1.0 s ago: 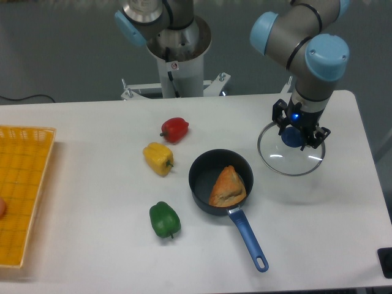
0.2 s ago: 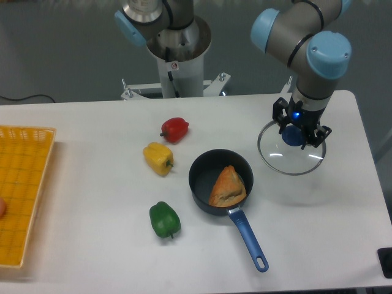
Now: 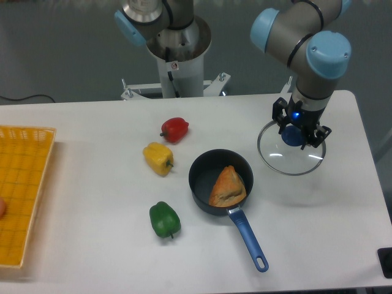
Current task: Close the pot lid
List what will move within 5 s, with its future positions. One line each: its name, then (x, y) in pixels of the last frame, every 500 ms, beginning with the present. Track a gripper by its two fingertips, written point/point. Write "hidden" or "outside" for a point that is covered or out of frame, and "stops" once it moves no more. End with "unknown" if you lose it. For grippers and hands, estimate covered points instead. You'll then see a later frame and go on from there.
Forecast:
glass pot lid with blue knob: (292, 148) (274, 152) (249, 161) (236, 166) (230, 171) (228, 175) (225, 178) (223, 181) stops
gripper: (303, 147)/(284, 133) (285, 151)/(266, 137) (260, 160)/(241, 147) (244, 166)/(226, 153) (240, 170)/(221, 157) (237, 174)/(218, 162) (234, 177)/(215, 165) (233, 179)/(214, 168) stops

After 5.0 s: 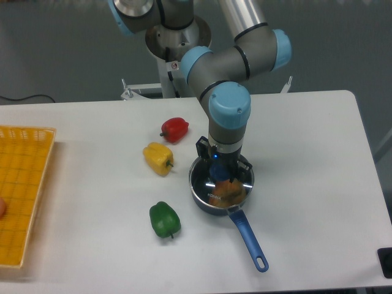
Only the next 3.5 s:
gripper: (231, 179)/(212, 168) (231, 179)/(212, 168) (231, 179)/(212, 167) (230, 179)/(212, 167) (231, 179)/(212, 168) (233, 180)/(210, 166) (238, 180)/(210, 163) (251, 170)/(222, 152)

